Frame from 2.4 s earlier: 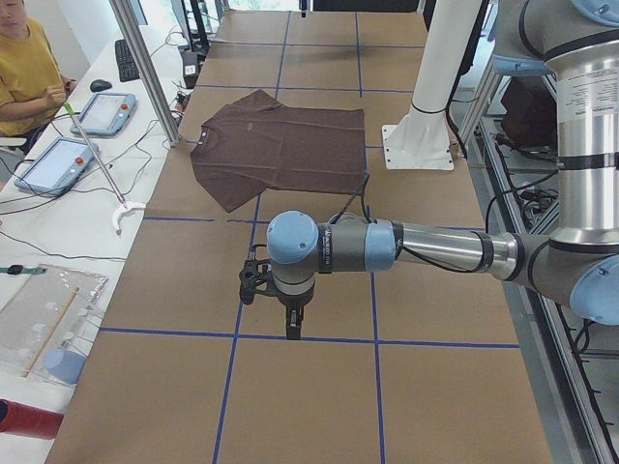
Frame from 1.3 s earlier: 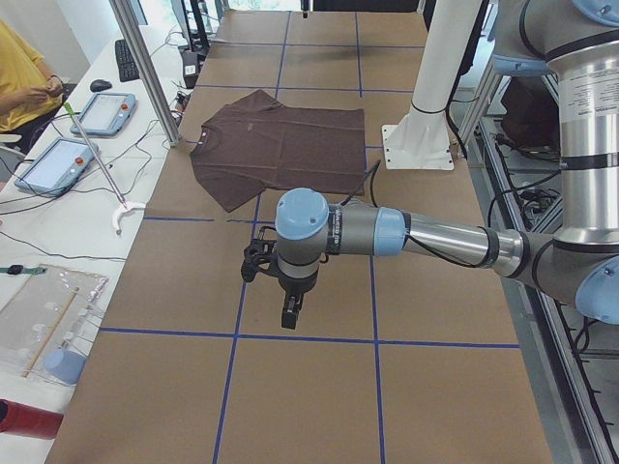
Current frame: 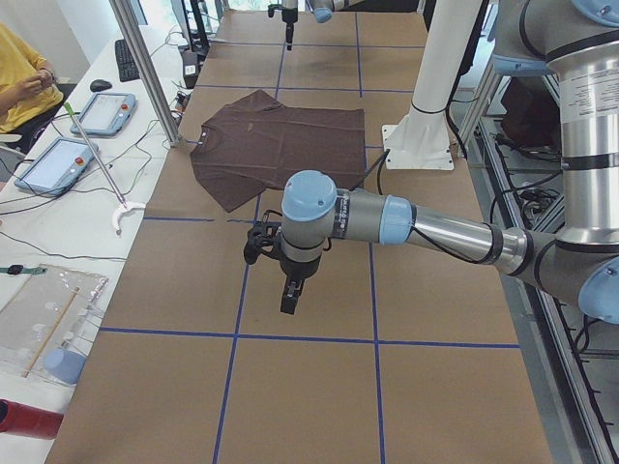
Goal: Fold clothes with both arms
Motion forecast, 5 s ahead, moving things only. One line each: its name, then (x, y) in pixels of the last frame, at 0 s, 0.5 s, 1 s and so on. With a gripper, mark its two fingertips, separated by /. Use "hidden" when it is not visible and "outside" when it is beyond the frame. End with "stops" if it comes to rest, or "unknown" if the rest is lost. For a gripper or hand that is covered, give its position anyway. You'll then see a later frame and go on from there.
robot's left gripper: (289, 309)/(300, 275) (289, 308)/(300, 274) (289, 308)/(300, 274) (291, 309)/(301, 275) (291, 308)/(302, 274) (291, 307)/(302, 274) (290, 306)/(301, 273) (290, 305)/(301, 271) (289, 299)/(301, 266) (276, 275)/(287, 242) (250, 245)/(260, 215)
robot's right gripper: (279, 63)/(282, 56) (263, 84)/(268, 77) (261, 92)/(266, 85) (259, 93)/(264, 87) (259, 93)/(262, 88) (260, 91)/(260, 91) (256, 96)/(257, 95) (248, 105)/(248, 105) (242, 110)/(243, 109) (243, 110)/(249, 103) (252, 98)/(259, 92)

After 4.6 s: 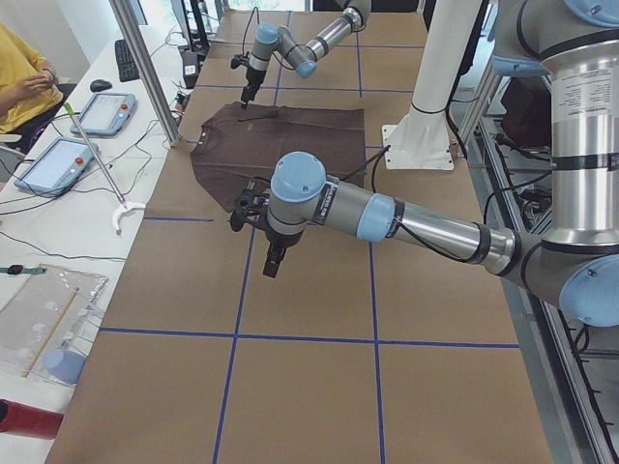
robot's left gripper: (270, 270)/(282, 237) (246, 239)/(254, 210) (231, 223)/(236, 199) (226, 220)/(229, 200) (224, 214)/(227, 197) (227, 215)/(230, 200) (229, 215)/(232, 202) (229, 214)/(231, 203) (229, 213)/(231, 203) stops
robot's right gripper: (245, 108)/(252, 101) (253, 97)/(260, 90) (257, 81)/(264, 76) (263, 74)/(270, 70) stops

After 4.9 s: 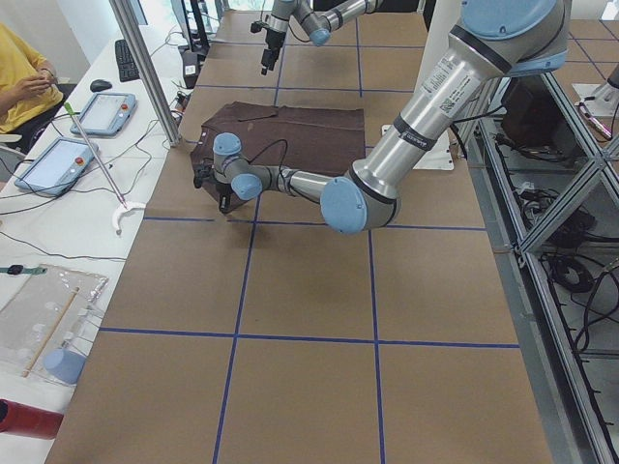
robot's left gripper: (225, 212)/(227, 204) (225, 206)/(225, 206) (225, 179)/(225, 178) (227, 170)/(227, 170) (229, 167)/(229, 166) (236, 170)/(236, 160) (254, 166)/(253, 152) (272, 170)/(271, 154) stops
robot's right gripper: (264, 75)/(271, 70) (265, 75)/(271, 71) (265, 73)/(271, 69) (266, 70)/(273, 66) (267, 70)/(274, 66) (269, 77)/(277, 73) (299, 99)/(308, 94) (343, 115)/(352, 108) (353, 111)/(361, 105) (357, 112)/(364, 106) (360, 112)/(364, 109)

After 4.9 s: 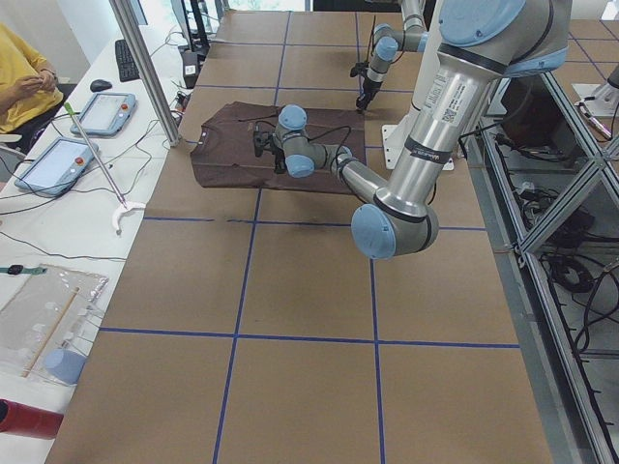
robot's left gripper: (276, 171)/(274, 154) (276, 172)/(274, 155) (283, 171)/(281, 154) (330, 179)/(325, 164) (363, 189)/(356, 176) (364, 195)/(357, 182) (364, 197)/(358, 185) (363, 197)/(359, 189) (361, 194)/(360, 193) (361, 192)/(361, 192) (365, 186)/(365, 186)

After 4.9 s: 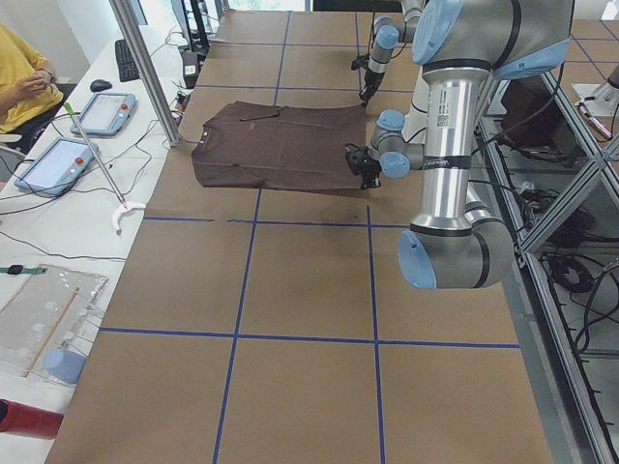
dark brown T-shirt: (281, 146) (295, 148) (303, 149) (291, 151) (280, 152) (274, 153) (269, 153) stops
robot's left gripper: (363, 188)/(363, 188) (385, 175)/(385, 175) (398, 162)/(398, 162) (357, 153)/(357, 152) (304, 156)/(304, 156) (261, 176)/(261, 176) (247, 188)/(247, 188) (245, 187)/(245, 186) (245, 185)/(245, 185) (246, 186)/(245, 181) (257, 181)/(255, 170)
robot's right gripper: (364, 106)/(365, 105) (369, 98)/(370, 97) (369, 88)/(369, 87) (339, 85)/(339, 85) (299, 91)/(299, 91) (265, 100)/(265, 99) (252, 104)/(252, 104) (246, 100)/(246, 100) (245, 101)/(245, 101) (244, 104)/(248, 100) (264, 100)/(272, 91)

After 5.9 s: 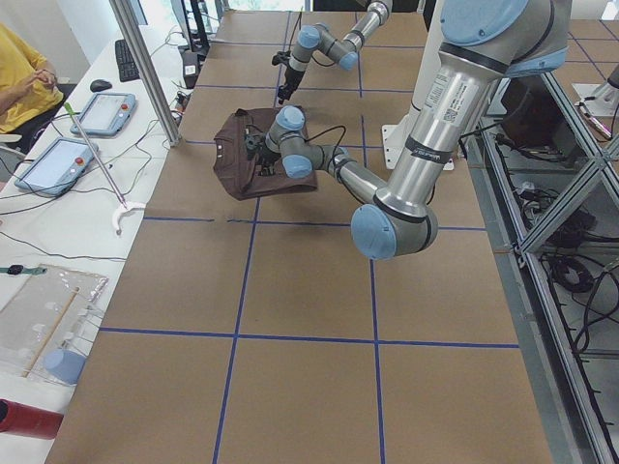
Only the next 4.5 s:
dark brown T-shirt: (265, 153) (265, 153) (265, 153) (265, 153) (269, 151) (286, 144) (302, 137) (320, 132) (333, 129) (333, 129)
robot's left gripper: (260, 174)/(258, 165) (260, 174)/(259, 165) (260, 173)/(258, 163) (259, 170)/(258, 160) (258, 168)/(257, 157) (259, 164)/(258, 154) (261, 159)/(259, 148) (281, 149)/(278, 137) (315, 165)/(309, 153) (330, 172)/(322, 160)
robot's right gripper: (282, 104)/(288, 99) (291, 108)/(297, 104) (296, 108)/(303, 104) (299, 108)/(302, 106) (300, 107)/(300, 107) (321, 95)/(321, 95) (371, 93)/(372, 92) (393, 89)/(395, 86) (367, 85)/(377, 75) (350, 81)/(360, 72)

